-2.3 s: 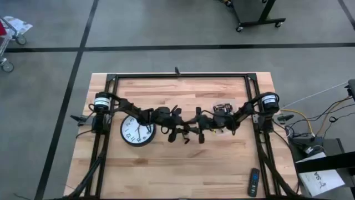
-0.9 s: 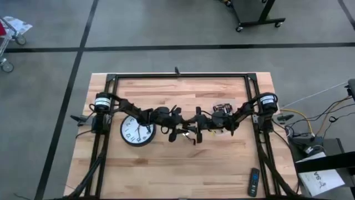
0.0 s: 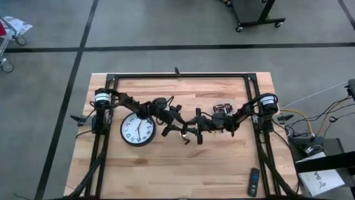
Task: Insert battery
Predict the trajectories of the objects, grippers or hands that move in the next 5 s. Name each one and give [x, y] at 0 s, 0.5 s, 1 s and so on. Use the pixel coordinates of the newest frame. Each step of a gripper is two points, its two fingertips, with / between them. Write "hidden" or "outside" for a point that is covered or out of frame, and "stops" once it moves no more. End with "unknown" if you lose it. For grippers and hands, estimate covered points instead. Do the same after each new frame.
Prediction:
small silver device with black strap: [184, 134] [184, 135] [184, 135] [185, 134] [185, 131] [184, 128] [185, 125] [186, 122] [185, 121] [183, 123] [181, 124]
left gripper: [186, 125]/[184, 131] [185, 127]/[183, 132] [186, 127]/[184, 133] [186, 125]/[185, 131] [186, 122]/[186, 128] [186, 119]/[185, 125] [186, 116]/[186, 122] [187, 114]/[186, 120] [186, 114]/[185, 120] [185, 115]/[183, 121] [183, 116]/[181, 123]
right gripper: [184, 124]/[184, 129] [184, 126]/[184, 131] [184, 125]/[184, 131] [184, 123]/[184, 129] [184, 119]/[184, 126] [184, 116]/[184, 123] [184, 113]/[184, 119] [185, 111]/[184, 118] [184, 111]/[183, 118] [183, 113]/[182, 119] [181, 114]/[181, 120]

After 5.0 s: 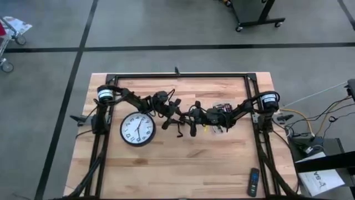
small silver device with black strap: [181, 124] [182, 123] [182, 121] [183, 118] [183, 116] [181, 119] [179, 121] [180, 118] [182, 114] stops
left gripper: [183, 116]/[181, 123] [184, 116]/[182, 122] [185, 113]/[183, 120] [186, 110]/[184, 117] [186, 108]/[185, 116] [183, 112]/[181, 119] [181, 114]/[179, 120] [182, 112]/[180, 116] [184, 107]/[183, 112] [185, 104]/[185, 111] [185, 103]/[184, 112]
right gripper: [181, 114]/[181, 120] [182, 114]/[181, 119] [183, 111]/[181, 117] [183, 108]/[181, 114] [183, 106]/[181, 113] [181, 110]/[180, 116] [180, 113]/[179, 118] [181, 109]/[180, 115] [182, 104]/[181, 111] stops

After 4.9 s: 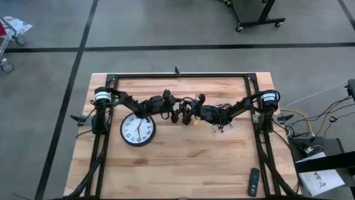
small silver device with black strap: [184, 111] [179, 118] [179, 118] [180, 118] [181, 117] [181, 114] [182, 110] [178, 114] [181, 115] [183, 115] [185, 115]
left gripper: [185, 101]/[185, 111] [182, 111]/[181, 119] [182, 111]/[181, 118] [183, 111]/[182, 117] [183, 110]/[182, 115] [184, 108]/[183, 112] [184, 105]/[183, 108] [182, 108]/[179, 115] [186, 109]/[183, 117] [188, 109]/[186, 116] [189, 108]/[187, 115]

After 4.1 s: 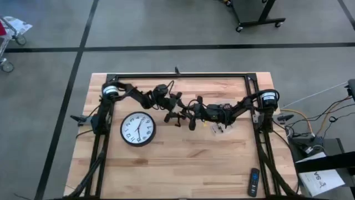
small silver device with black strap: [182, 115] [183, 115] [185, 115] [186, 116] [186, 111] [186, 113] [187, 121] [189, 126] stops
left gripper: [187, 109]/[185, 117] [188, 109]/[186, 116] [189, 108]/[187, 114] [190, 107]/[189, 113] [189, 103]/[189, 109] [190, 105]/[190, 111] [192, 114]/[190, 119] [193, 119]/[191, 124] stops
right gripper: [184, 108]/[183, 113] [185, 106]/[183, 112] [186, 105]/[184, 111] [187, 103]/[185, 109] [187, 101]/[185, 107] [188, 102]/[187, 109] [189, 106]/[190, 117] [188, 114]/[190, 121] [186, 117]/[189, 123] stops

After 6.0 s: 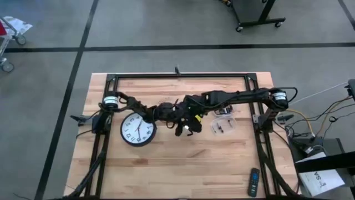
left gripper: [191, 119]/[190, 125] [191, 121]/[190, 127] [191, 123]/[189, 128] [191, 123]/[189, 129] [191, 123]/[189, 129] [190, 123]/[188, 129] [190, 124]/[188, 130] [189, 126]/[187, 131] stops

